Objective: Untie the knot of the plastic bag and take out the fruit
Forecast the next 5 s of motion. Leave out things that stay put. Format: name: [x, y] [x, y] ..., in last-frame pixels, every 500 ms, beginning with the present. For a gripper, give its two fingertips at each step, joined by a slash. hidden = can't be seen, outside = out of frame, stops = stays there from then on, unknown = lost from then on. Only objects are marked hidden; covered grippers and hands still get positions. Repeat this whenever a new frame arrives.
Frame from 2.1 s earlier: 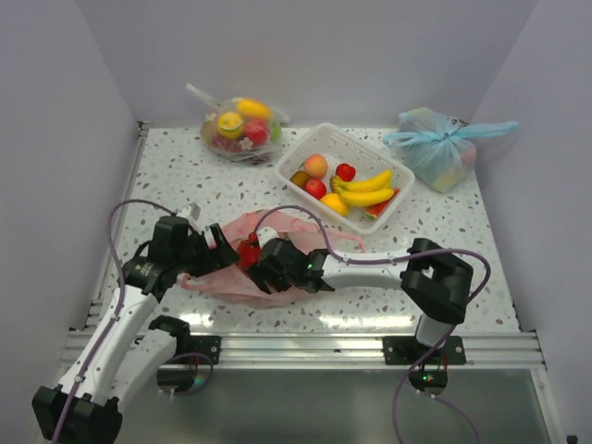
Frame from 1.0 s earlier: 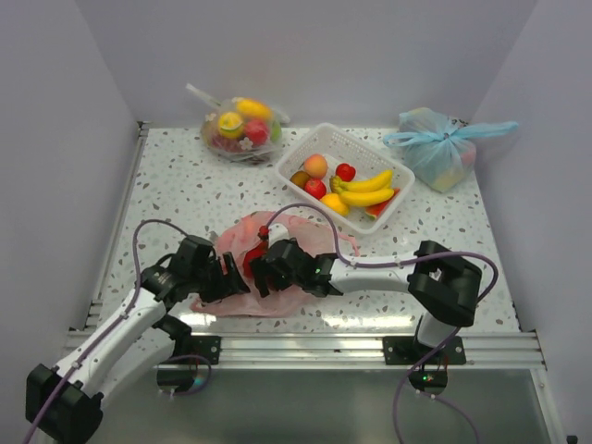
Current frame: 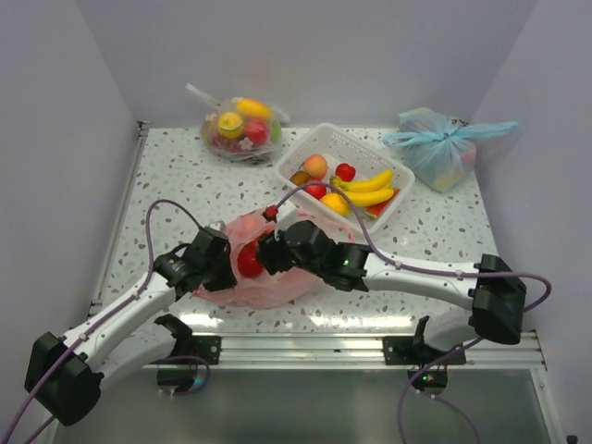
pink plastic bag: [272, 259] [286, 247] [283, 251] [280, 254] [276, 257] stops
red apple: [251, 262] [258, 253] [260, 256] [258, 256] [256, 259] [254, 264] [265, 263] [285, 212] [326, 159] [333, 158] [347, 168]
orange: hidden [262, 230] [263, 234] hidden hidden hidden [262, 242] stops
pink-orange peach: [315, 166] hidden [318, 162] [326, 156] stops
small red fruit: [345, 172] hidden hidden [356, 172] [356, 172] [356, 172] [356, 172] [356, 172] hidden [354, 173] [357, 173]
robot's left gripper: [235, 282]/[236, 282] [248, 259]/[248, 259] [248, 276]/[248, 276] [247, 279]/[247, 279] [240, 285]/[241, 285] [239, 285]/[239, 285] [237, 284]/[238, 284] stops
robot's right gripper: [259, 255]/[273, 244] [300, 158]/[317, 154] [310, 154]/[342, 150] [256, 231]/[282, 212] [254, 271]/[281, 258] [241, 265]/[265, 255] [258, 271]/[276, 258] [280, 198]/[302, 185] [332, 154]/[355, 154] [288, 177]/[315, 159] [279, 239]/[297, 213]

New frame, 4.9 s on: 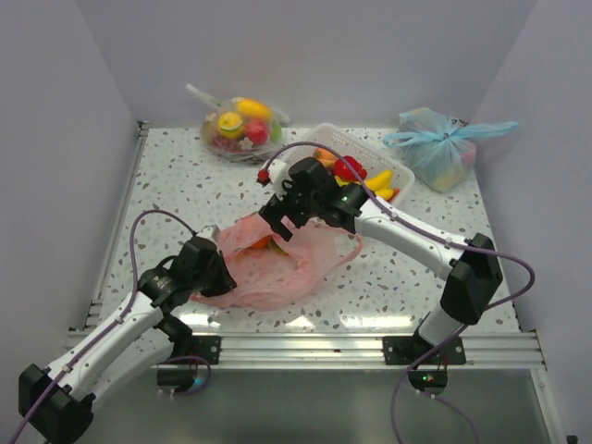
pink plastic bag: [276, 260] [269, 262] [266, 268] [269, 263] [270, 263] [268, 262] [268, 266] [269, 267] [268, 265] [268, 264] [274, 264]
green and yellow mango: [279, 244] [278, 251] [274, 278] [271, 281] [273, 282] [271, 282] [267, 294] [267, 295] [268, 287] [268, 275] [302, 191]
orange: [260, 240] hidden [268, 269] [273, 255] [276, 247] hidden hidden hidden hidden hidden [275, 252]
robot's right gripper: [274, 228]/[293, 201] [289, 238]/[289, 237] [247, 262]/[247, 262] [288, 229]/[296, 220] [259, 233]/[283, 204] [265, 281]/[282, 263] [260, 305]/[280, 281] [263, 307]/[281, 285] [261, 294]/[280, 275] [259, 281]/[278, 262] [281, 189]/[307, 177]

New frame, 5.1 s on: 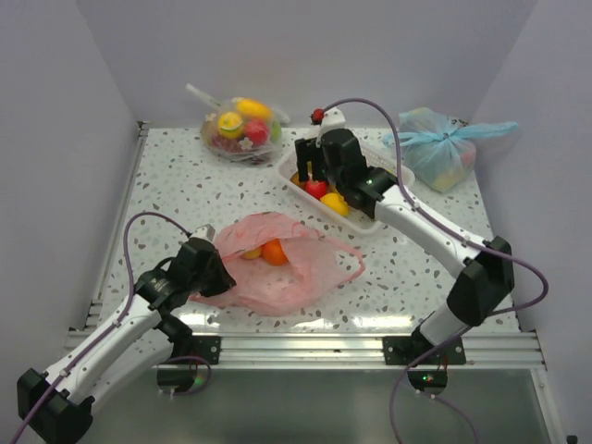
pink plastic bag: [276, 264] [276, 264] [276, 264] [270, 263] [267, 257] [263, 255] [262, 255] [265, 256] [269, 257] [271, 255] [268, 248]
orange: [275, 252] [275, 252] [275, 252] hidden [272, 248] [267, 246] [263, 250] [251, 252] [265, 204] [298, 170] [298, 168]
robot's left gripper: [234, 282]/[234, 282] [234, 282]/[234, 282] [234, 282]/[234, 282] [235, 279]/[235, 279] [235, 279]/[235, 278] [236, 283]/[236, 283] [235, 283]/[236, 283] [233, 283]/[234, 282] [233, 282]/[233, 282] [231, 283]/[232, 283] [230, 261]/[230, 261]
robot's right gripper: [298, 165]/[326, 157] [299, 156]/[330, 151] [259, 192]/[289, 177] [257, 282]/[280, 263] [266, 249]/[294, 241] [254, 240]/[283, 235] [253, 244]/[272, 238] [246, 248]/[261, 236] [270, 181]/[287, 170] [304, 155]/[330, 152] [285, 181]/[314, 167]

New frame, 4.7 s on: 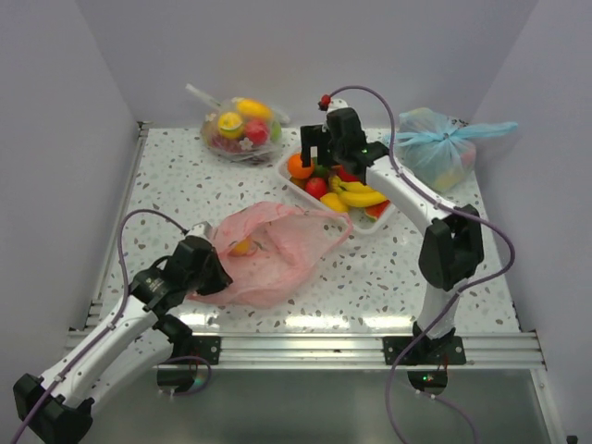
pink plastic bag: [272, 254] [265, 243] [262, 246] [260, 254] [258, 255] [258, 257] [257, 258] [262, 255] [274, 248] [291, 249] [296, 257]
yellow-orange peach: [241, 245] [255, 244] [265, 250] [268, 252] [268, 249] [266, 256] [264, 255] [275, 206] [307, 168] [324, 166] [323, 166]
robot's left gripper: [230, 280]/[231, 280] [235, 230]/[235, 230] [229, 279]/[229, 279] [230, 288]/[230, 288] [230, 287]/[230, 287] [230, 287]/[230, 287] [230, 287]/[230, 287] [227, 278]/[228, 278] [228, 273]/[228, 273] [243, 256]/[244, 256] [246, 255]/[246, 255]
robot's right gripper: [301, 157]/[331, 152] [281, 215]/[306, 196] [261, 256]/[281, 236] [245, 266]/[266, 245] [238, 258]/[255, 233] [254, 260]/[270, 235] [256, 264]/[270, 243] [247, 252]/[257, 229] [311, 156]/[334, 152] [316, 166]/[344, 163] [352, 167]/[385, 162]

